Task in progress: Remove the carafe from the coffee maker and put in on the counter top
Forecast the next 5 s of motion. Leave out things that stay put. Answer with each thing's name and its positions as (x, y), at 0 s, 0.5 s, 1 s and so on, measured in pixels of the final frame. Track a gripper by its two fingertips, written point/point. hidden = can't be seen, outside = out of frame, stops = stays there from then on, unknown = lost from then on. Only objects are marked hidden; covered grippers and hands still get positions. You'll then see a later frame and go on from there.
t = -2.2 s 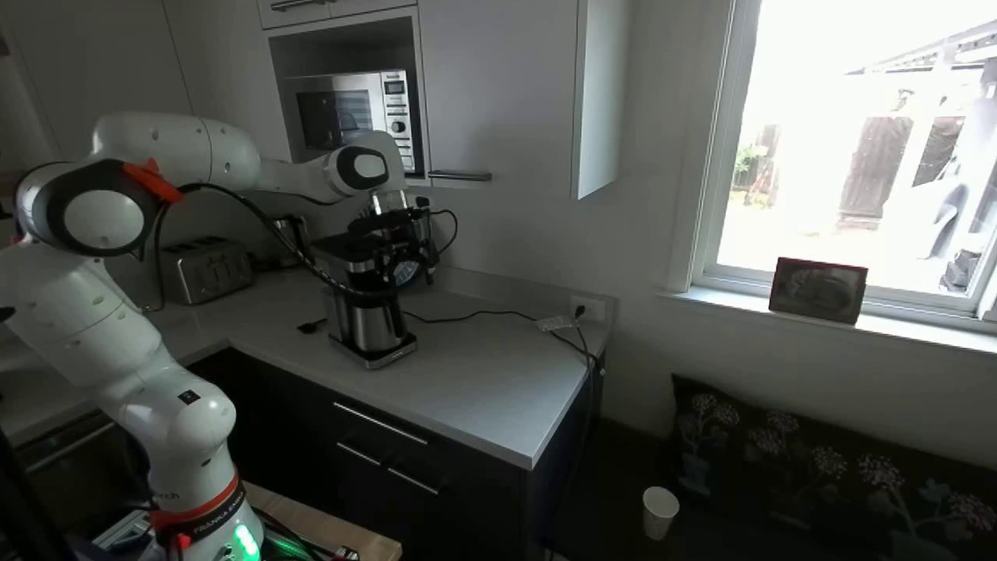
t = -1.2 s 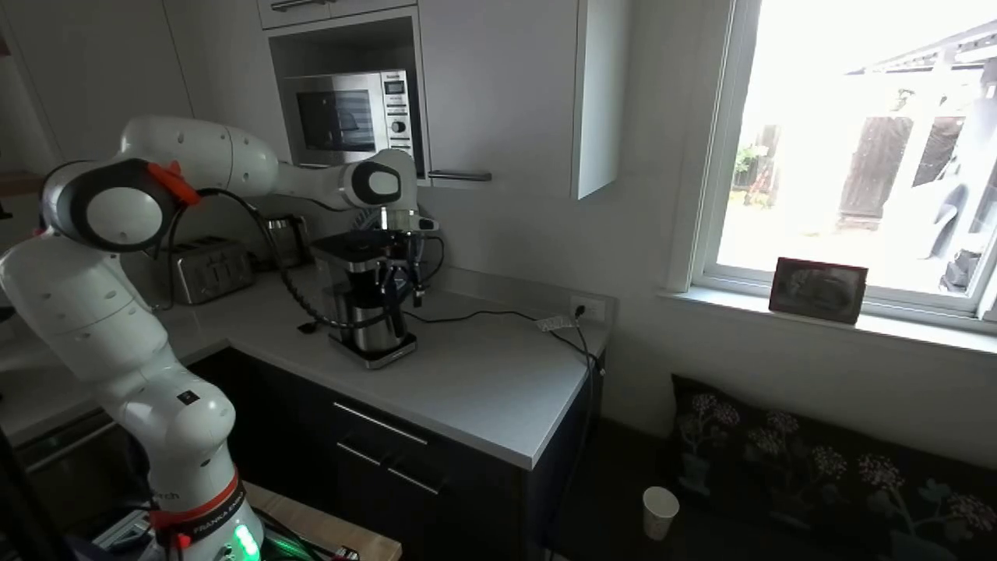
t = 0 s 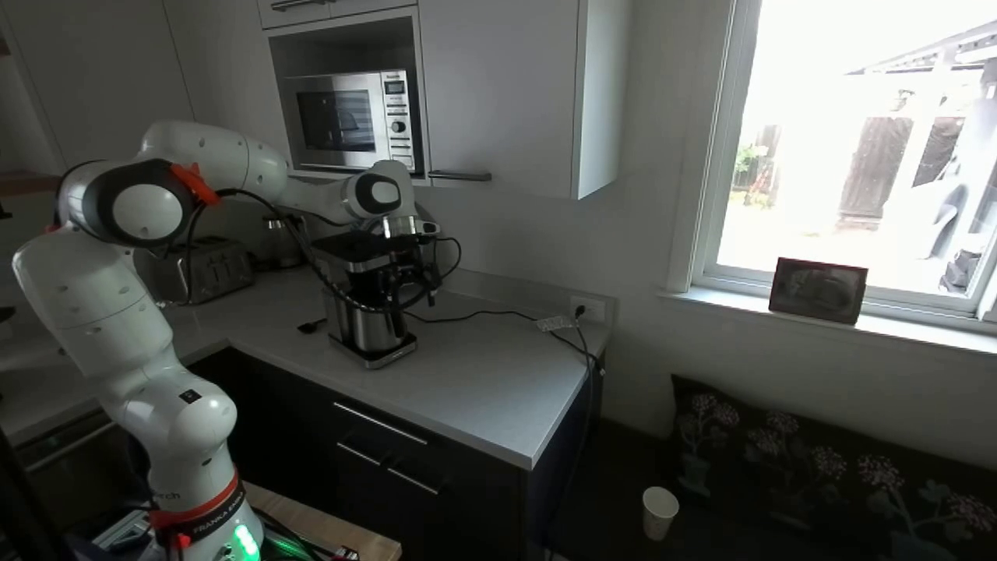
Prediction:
gripper: (432, 307)/(400, 311) (435, 304)/(401, 311) (433, 298)/(398, 302) (429, 303)/(394, 305) (421, 308)/(387, 312) (416, 306)/(383, 310) (405, 304)/(375, 310) (400, 302)/(373, 309) (397, 302)/(379, 309) stops

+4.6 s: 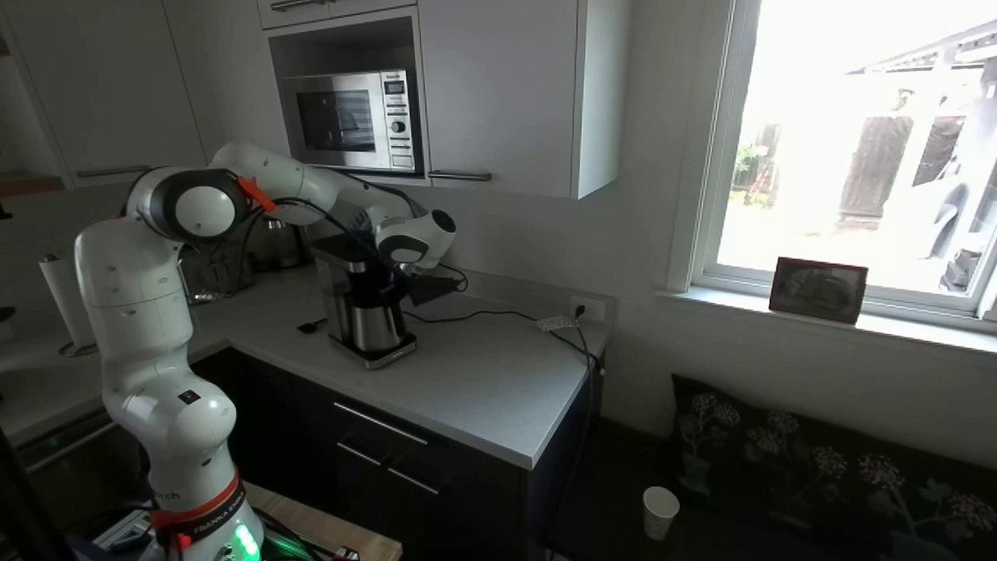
stainless steel carafe: (375, 321) (379, 321) (388, 322) (394, 324) (397, 326) (399, 326) (401, 326) (404, 327) (405, 327) (409, 329) (413, 332)
gripper: (394, 305)/(385, 309) (395, 305)/(386, 309) (406, 307)/(397, 310) (410, 309)/(401, 313) (413, 311)/(404, 314) (415, 312)/(406, 315) (416, 312)/(406, 315) (418, 311)/(408, 314) stops

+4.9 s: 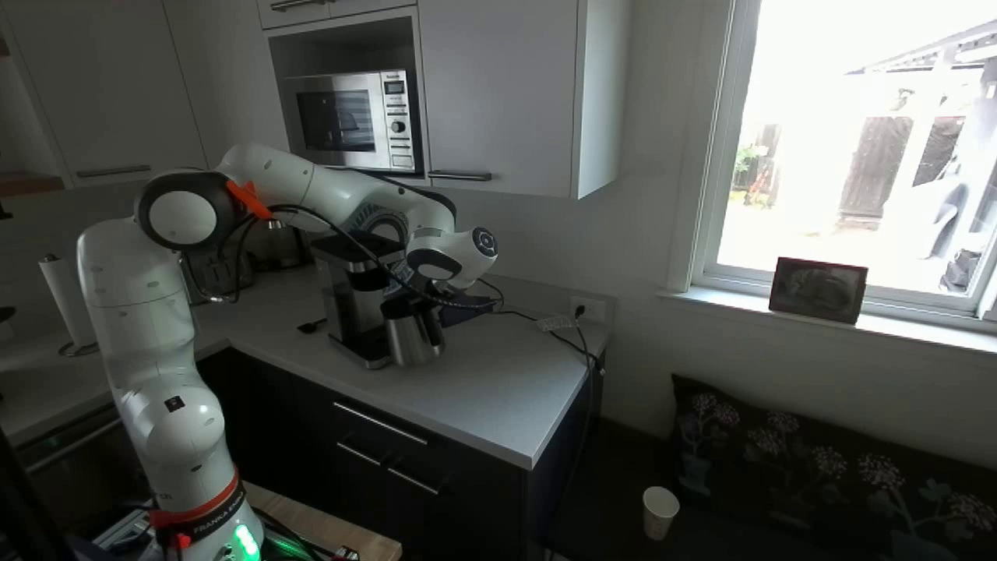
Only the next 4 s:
gripper: (424, 313)/(414, 316) (427, 315)/(417, 319) (429, 317)/(419, 321) (433, 321)/(422, 324) (434, 322)/(423, 325) (440, 336)/(431, 340) (457, 325)/(438, 333) (470, 307)/(442, 318) (461, 296)/(429, 303)

